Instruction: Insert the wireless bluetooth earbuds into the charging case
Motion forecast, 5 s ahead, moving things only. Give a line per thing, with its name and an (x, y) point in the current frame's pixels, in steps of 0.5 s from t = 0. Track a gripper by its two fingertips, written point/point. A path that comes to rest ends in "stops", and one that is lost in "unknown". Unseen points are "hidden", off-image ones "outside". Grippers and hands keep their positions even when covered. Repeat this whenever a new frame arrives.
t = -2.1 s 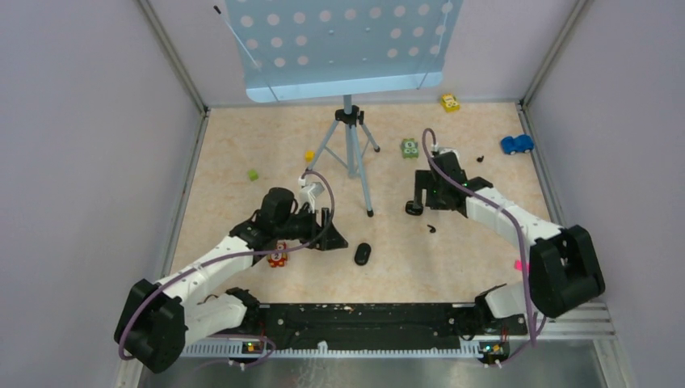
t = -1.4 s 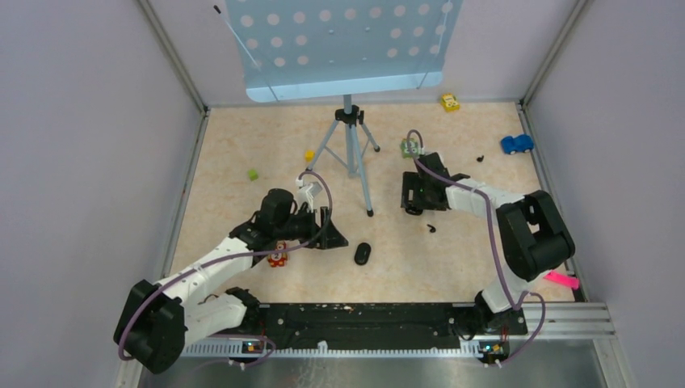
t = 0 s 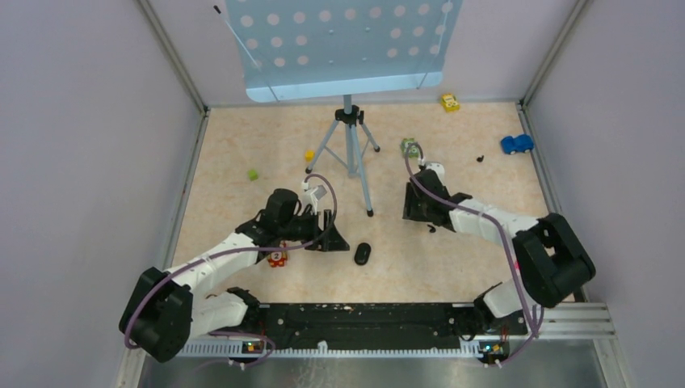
black charging case with gold rim: hidden (401, 223) (390, 242) (389, 247) (387, 250) (385, 252) (383, 253) (380, 256) (378, 247) (374, 235) (371, 224)
robot's left gripper: (336, 246)/(349, 247) (345, 244)/(357, 241) (359, 231)/(367, 225) (365, 231)/(373, 224) (377, 237)/(385, 231) (376, 245)/(384, 240) (377, 252)/(384, 248) (379, 254)/(382, 253) (377, 252)/(380, 250) (369, 230)/(371, 229) (368, 224)/(369, 224)
robot's right gripper: (406, 212)/(422, 213) (395, 223)/(408, 219) (383, 244)/(394, 236) (383, 250)/(394, 241) (380, 253)/(390, 244) (378, 253)/(389, 244) (376, 256)/(387, 246) (374, 258)/(384, 248) (375, 256)/(391, 242) (391, 233)/(406, 233) (388, 231)/(395, 232)

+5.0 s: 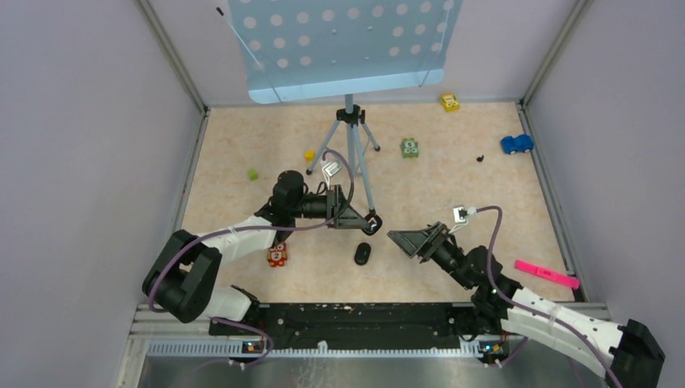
robot's left gripper: (368, 224)/(369, 224) (367, 226)/(368, 225) (368, 226)/(368, 225) (368, 224)/(369, 223) (366, 226)/(368, 224) (369, 221)/(369, 221) (366, 222)/(366, 221) (365, 219)/(364, 219) (366, 213)/(365, 213) (360, 211)/(361, 210) (360, 211)/(361, 210)
robot's right gripper: (389, 232)/(396, 232) (379, 226)/(384, 226) (378, 219)/(381, 219) (374, 219)/(376, 220) (371, 221)/(371, 221) (372, 223)/(372, 223) (369, 225)/(369, 225) (370, 228)/(369, 227) (376, 230)/(375, 227) (391, 217)/(401, 218) (367, 217)/(377, 219)

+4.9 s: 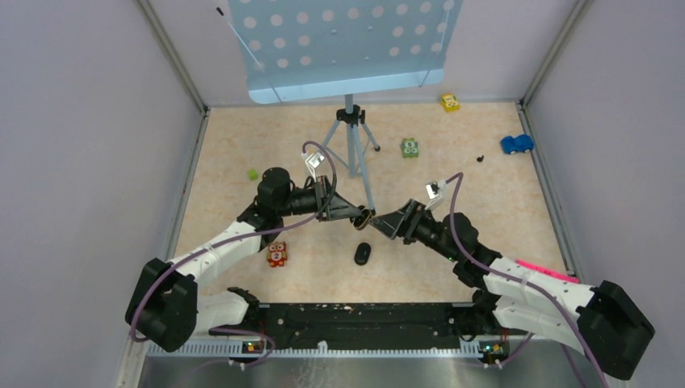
black charging case with gold rim: (363, 218) (361, 216) (361, 215) (366, 216) (372, 216) (377, 218) (376, 234) stops
robot's left gripper: (360, 212)/(361, 211) (360, 211)/(361, 210) (360, 209)/(361, 209) (360, 209)/(361, 208) (357, 213)/(362, 211) (340, 198)/(353, 200) (343, 221)/(352, 221) (353, 234)/(356, 232) (368, 228)/(370, 227) stops
robot's right gripper: (369, 220)/(381, 222) (363, 211)/(369, 213) (362, 213)/(367, 215) (362, 213)/(363, 215) (363, 217)/(365, 218) (383, 215)/(386, 215) (380, 232)/(380, 230) stops

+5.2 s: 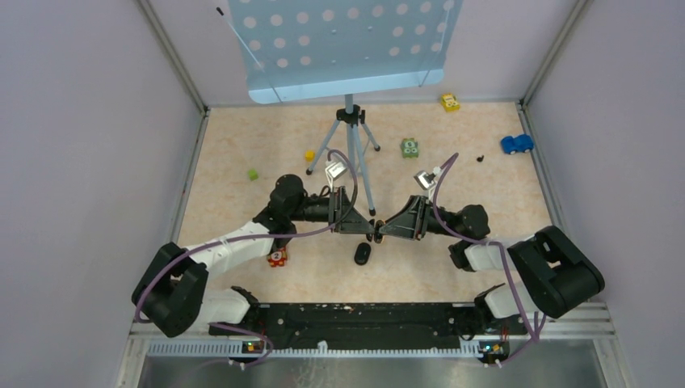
robot's left gripper: (374, 230)/(375, 229) (375, 231)/(375, 230) (374, 232)/(375, 231) (373, 233)/(376, 231) (373, 230)/(380, 231) (372, 230)/(382, 234) (363, 227)/(375, 232) (353, 217)/(369, 228) (353, 227)/(368, 237) (371, 233)/(378, 239) (374, 235)/(379, 241)

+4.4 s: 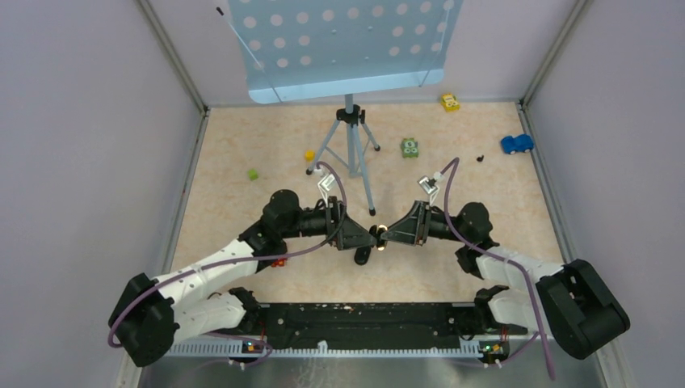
robot's left gripper: (368, 233)/(376, 239) (374, 235)/(379, 241) (372, 241)/(377, 244) (374, 240)/(378, 243) (375, 237)/(378, 238) (377, 236)/(379, 236) (374, 231)/(380, 234) (373, 232)/(382, 238) (371, 230)/(380, 237) (359, 226)/(370, 233) (356, 224)/(371, 232)

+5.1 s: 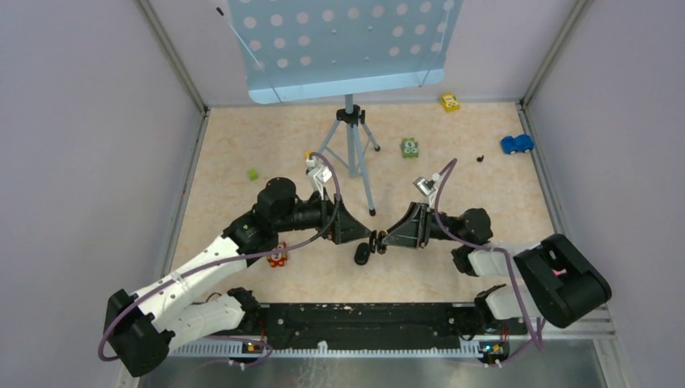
black charging case with gold rim: (378, 242) (375, 237) (374, 234) (374, 234) (369, 228) (361, 217) (355, 212) stops
robot's left gripper: (356, 223)/(370, 231) (363, 227)/(374, 232) (365, 232)/(373, 235) (367, 234)/(374, 236) (364, 230)/(370, 230) (352, 220)/(359, 217) (350, 218)/(354, 216) stops
robot's right gripper: (381, 239)/(379, 237) (376, 232)/(374, 230) (375, 231)/(373, 229) (375, 232)/(373, 230) (373, 228)/(370, 226) (363, 212)/(360, 211) (356, 210)/(354, 209) stops

